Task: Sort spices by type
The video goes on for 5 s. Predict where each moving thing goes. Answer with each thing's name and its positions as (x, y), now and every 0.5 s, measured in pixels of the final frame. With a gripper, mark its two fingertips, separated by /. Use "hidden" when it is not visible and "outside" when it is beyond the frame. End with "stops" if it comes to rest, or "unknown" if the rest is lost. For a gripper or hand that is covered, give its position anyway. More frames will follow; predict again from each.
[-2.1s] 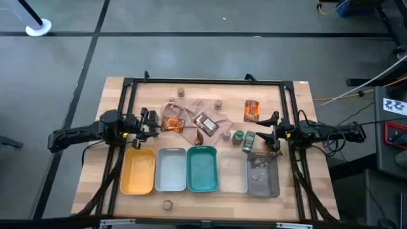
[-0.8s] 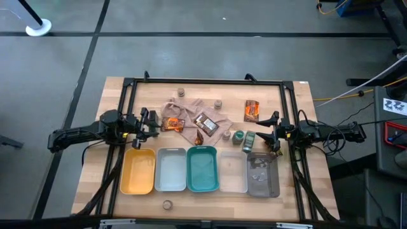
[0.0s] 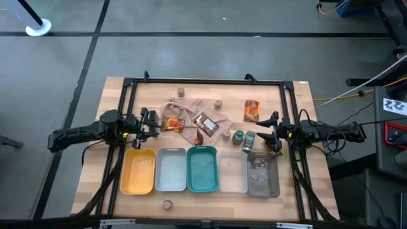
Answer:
robot's right gripper: (256, 133)/(256, 124) (254, 131)/(254, 122) (242, 134)/(244, 124) (237, 139)/(239, 129) (238, 137)/(240, 128) (239, 138)/(241, 128) (239, 137)/(241, 127) (239, 139)/(241, 130) (237, 142)/(239, 133) (236, 145)/(237, 137) (235, 145)/(235, 137)

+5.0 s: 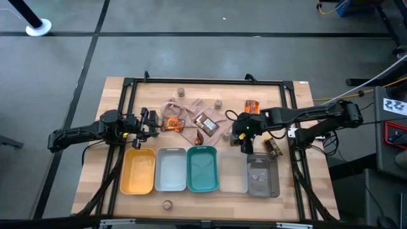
green-capped spice jar: (236, 138) (238, 156) (235, 165) hidden hidden hidden (239, 166) stops
robot's right gripper: (235, 145)/(235, 137) (236, 161)/(237, 153) (232, 169)/(233, 161) (233, 166)/(233, 157) (233, 167)/(234, 157) (237, 175)/(237, 163) (239, 170)/(240, 158) (246, 160)/(248, 147) (261, 137)/(270, 129) (273, 141)/(284, 135) (268, 144)/(277, 138)

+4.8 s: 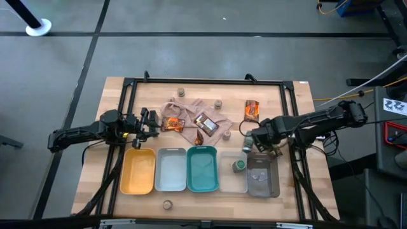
yellow-capped dark spice bottle: (273, 146) (273, 146) (276, 146) (274, 141) (272, 136) (266, 143) (261, 157) (256, 162) (253, 166) (255, 167) (257, 168)
robot's right gripper: (267, 143)/(277, 138) (266, 145)/(275, 139) (269, 144)/(275, 140) (264, 140)/(271, 136) (263, 132)/(270, 127) (261, 142)/(268, 138) (253, 157)/(259, 150) (249, 161)/(255, 155) (250, 166)/(256, 160) (249, 165)/(256, 159) (253, 166)/(261, 160)

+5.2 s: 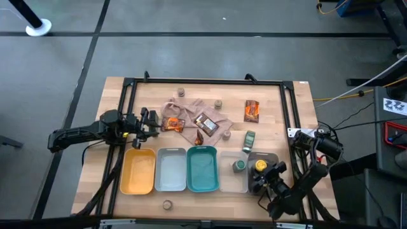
robot's right gripper: (252, 168)/(261, 162) (256, 173)/(266, 167) (255, 173)/(265, 167) (257, 174)/(266, 168) (259, 175)/(269, 170) (261, 177)/(271, 172) (264, 180)/(273, 174) (267, 178)/(274, 168) (261, 159)/(260, 147) (260, 146)/(253, 136) (256, 143)/(247, 135)

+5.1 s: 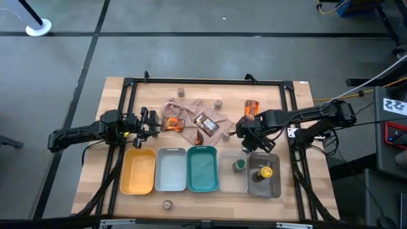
green-labeled spice jar: (249, 142) (249, 142) (249, 142) (249, 142) (248, 142) (248, 143) (245, 144) (237, 137) (228, 136) (219, 135) (219, 134)
robot's left gripper: (161, 127)/(160, 132) (161, 127)/(160, 132) (161, 127)/(160, 132) (161, 127)/(160, 132) (161, 127)/(160, 132) (161, 127)/(160, 132) (161, 127)/(160, 132) (158, 116)/(158, 122) (158, 118)/(158, 125) (183, 120)/(182, 127) (203, 120)/(202, 133)
robot's right gripper: (254, 143)/(245, 135) (253, 145)/(244, 138) (255, 145)/(246, 139) (255, 144)/(246, 138) (253, 146)/(245, 139) (254, 146)/(248, 141) (249, 143)/(244, 138) (245, 137)/(241, 129) (232, 139)/(231, 130) (222, 139)/(221, 130) (219, 139)/(219, 130)

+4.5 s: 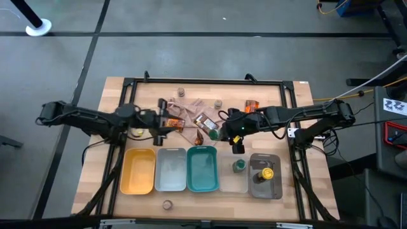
green-labeled spice jar: (219, 135) (219, 134) (219, 134) (225, 137) (229, 140) stops
robot's left gripper: (183, 120)/(182, 127) (203, 120)/(202, 133) (212, 122)/(211, 135) (213, 127)/(212, 139) (225, 133)/(224, 144) (225, 134)/(224, 145) (225, 137)/(224, 148) stops
robot's right gripper: (222, 139)/(221, 130) (219, 139)/(219, 130) (220, 139)/(222, 130) (227, 143)/(229, 136) (233, 147)/(235, 139) (236, 150)/(238, 143) (234, 148)/(235, 140) (230, 148)/(231, 140) (230, 148)/(231, 140) (229, 149)/(231, 138) (236, 145)/(237, 133)

